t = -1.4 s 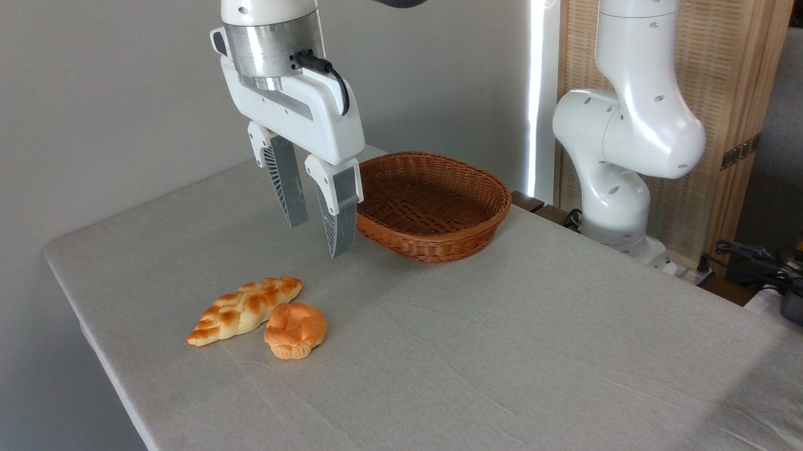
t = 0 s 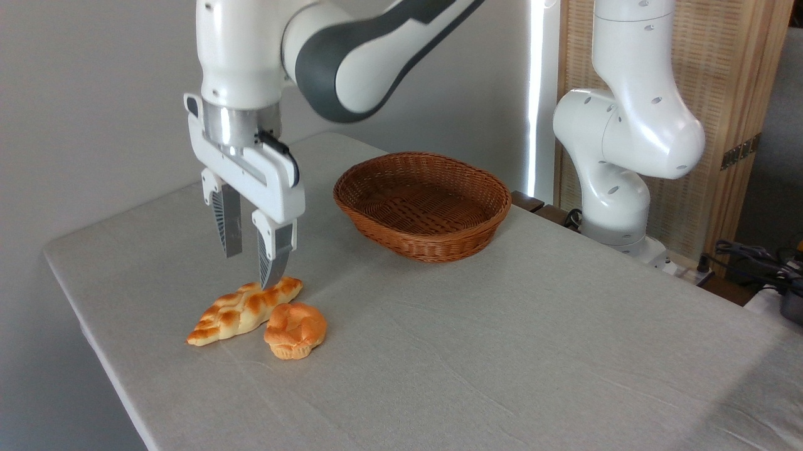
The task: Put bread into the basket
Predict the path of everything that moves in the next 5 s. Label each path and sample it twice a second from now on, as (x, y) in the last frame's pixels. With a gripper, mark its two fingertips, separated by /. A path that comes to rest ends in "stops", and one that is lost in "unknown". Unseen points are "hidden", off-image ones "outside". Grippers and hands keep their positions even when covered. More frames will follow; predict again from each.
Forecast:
long braided bread: (245, 309) (245, 309) (253, 274) (262, 230) (272, 185) (373, 153) (399, 172) (386, 179) (396, 192) (402, 198) (403, 199)
robot gripper: (233, 254)/(270, 287) (227, 285)/(259, 317) (238, 259)/(264, 285) (252, 220)/(273, 237) (267, 180)/(282, 189) (365, 152)/(378, 159) (391, 169)/(404, 177) (375, 178)/(389, 187) (380, 178)/(400, 190) (357, 162)/(383, 178) (310, 175)/(340, 198)

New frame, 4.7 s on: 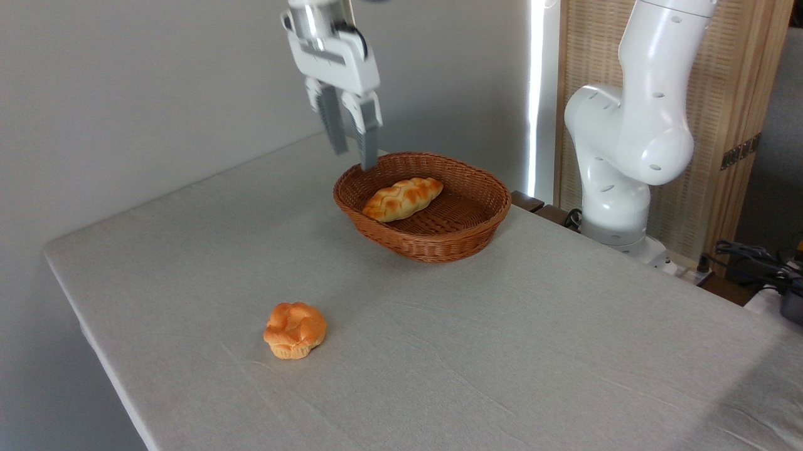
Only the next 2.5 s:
robot gripper: (341, 152)/(369, 169) (290, 190)/(321, 218) (279, 207)/(310, 237) (281, 205)/(315, 235) (284, 202)/(324, 232) (285, 202)/(327, 231)

